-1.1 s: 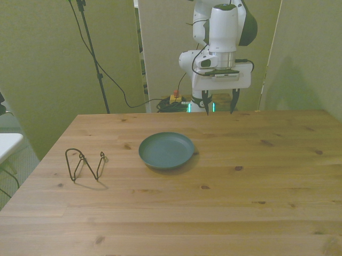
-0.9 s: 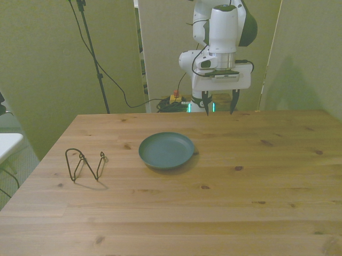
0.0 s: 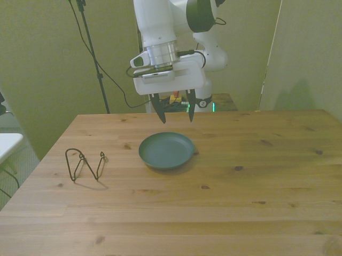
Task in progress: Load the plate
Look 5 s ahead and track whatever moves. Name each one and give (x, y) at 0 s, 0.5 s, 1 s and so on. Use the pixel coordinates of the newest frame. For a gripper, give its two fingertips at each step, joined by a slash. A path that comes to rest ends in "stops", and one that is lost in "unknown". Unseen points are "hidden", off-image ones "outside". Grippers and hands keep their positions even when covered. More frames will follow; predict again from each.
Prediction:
teal green plate: (166, 151) (166, 151) (166, 151) (166, 151) (166, 151) (166, 151) (165, 151) (157, 153) (144, 158) (143, 154) (141, 139)
robot gripper: (165, 123)/(191, 122) (150, 135)/(174, 135) (154, 157)/(177, 163) (158, 158)/(180, 167) (159, 162)/(181, 173) (162, 162)/(181, 172) (163, 164)/(177, 170) (165, 165)/(173, 169) (166, 163)/(168, 164) (165, 151)/(167, 152) (158, 123)/(160, 123)

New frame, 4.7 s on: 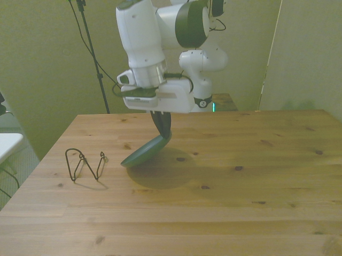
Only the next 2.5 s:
teal green plate: (146, 150) (137, 132) (116, 119) (87, 115) (72, 126) (68, 138)
robot gripper: (166, 138)/(168, 139) (152, 113)/(154, 113) (125, 96)/(127, 97) (91, 90)/(92, 92) (69, 97)/(69, 99) (60, 105)/(60, 107)

